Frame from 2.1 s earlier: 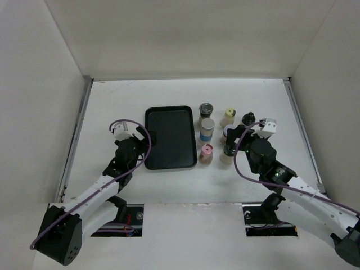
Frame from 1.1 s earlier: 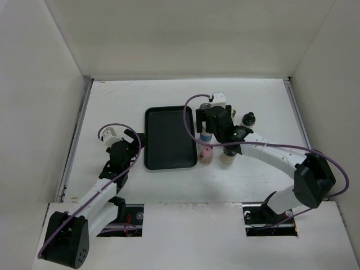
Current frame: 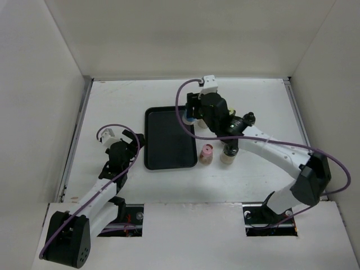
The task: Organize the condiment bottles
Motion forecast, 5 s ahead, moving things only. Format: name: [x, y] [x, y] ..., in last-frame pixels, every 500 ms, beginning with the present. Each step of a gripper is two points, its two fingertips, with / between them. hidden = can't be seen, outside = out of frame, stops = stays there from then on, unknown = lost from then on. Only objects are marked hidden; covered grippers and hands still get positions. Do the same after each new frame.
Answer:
tall blue-label bottle: [190, 113] [156, 118] [154, 114] stops
grey-top grinder bottle: [205, 114] [205, 114] [205, 114] [205, 114] [205, 114] [205, 114] [202, 114] [185, 113] [171, 113] stops
robot's right gripper: [186, 104]/[199, 101] [149, 114]/[160, 108] [147, 110]/[158, 105] [150, 109]/[167, 104] [196, 93]/[212, 93] [197, 111]/[215, 109] [199, 109]/[212, 107] [179, 105]/[192, 101] [163, 107]/[175, 103] [161, 106]/[178, 102] [188, 112]/[196, 111]

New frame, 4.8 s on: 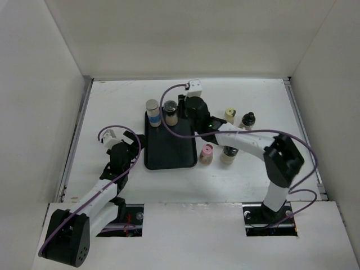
pink-cap bottle: [206, 154] [206, 154] [206, 154] [203, 144] [187, 117] [184, 114] stops
black-lid shaker jar: [229, 153] hidden hidden hidden [229, 153] [229, 153] [229, 153] [229, 153] [229, 153] [227, 153] [196, 137]
robot's right gripper: [179, 104]/[185, 103] [193, 135]/[210, 132] [200, 149]/[213, 147] [200, 141]/[211, 139] [183, 110]/[193, 109] [179, 111]/[190, 109] [184, 109]/[198, 107] [219, 133]/[237, 134] [222, 149]/[241, 150] [222, 146]/[236, 147] [197, 132]/[211, 130]

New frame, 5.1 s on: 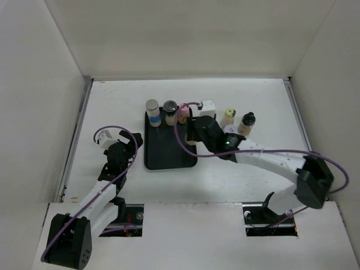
black-lid shaker jar: [192, 134] [161, 132] [158, 132] stops
short white-lid jar: [229, 134] [229, 134] [229, 134] hidden [229, 134] [229, 134] hidden [178, 131] [174, 130] stops
robot's right gripper: [187, 129]/[201, 126] [154, 128]/[166, 124] [149, 128]/[166, 122] [206, 122]/[216, 121] [222, 134]/[240, 135] [222, 130]/[236, 131] [216, 128]/[229, 127] [175, 124]/[187, 121] [165, 126]/[180, 122] [211, 115]/[217, 115] [241, 117]/[259, 122]

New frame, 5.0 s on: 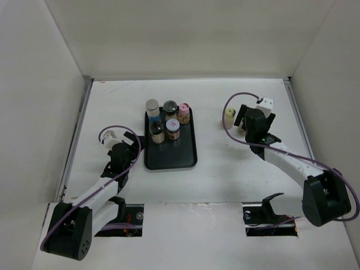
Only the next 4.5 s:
black knob-cap bottle: [246, 124] [246, 124] [239, 127] [188, 143] hidden hidden [161, 155] stops
yellow-cap bottle: [228, 118] [228, 118] [228, 118] [228, 118] [228, 118] [228, 118] [228, 118] [221, 122] [196, 133] [181, 151]
robot's left gripper: [131, 148]/[143, 137] [132, 149]/[143, 137] [132, 149]/[144, 137] [131, 148]/[142, 136] [129, 147]/[140, 135] [129, 147]/[141, 135] [129, 148]/[141, 136] [130, 148]/[142, 136] [130, 148]/[142, 137] [124, 143]/[135, 132]
robot's right gripper: [242, 116]/[260, 121] [243, 117]/[258, 122] [236, 120]/[250, 124] [183, 137]/[197, 134] [154, 154]/[166, 147] [174, 133]/[190, 129] [223, 110]/[239, 113] [226, 108]/[235, 109] [201, 115]/[211, 114] [173, 142]/[184, 138]

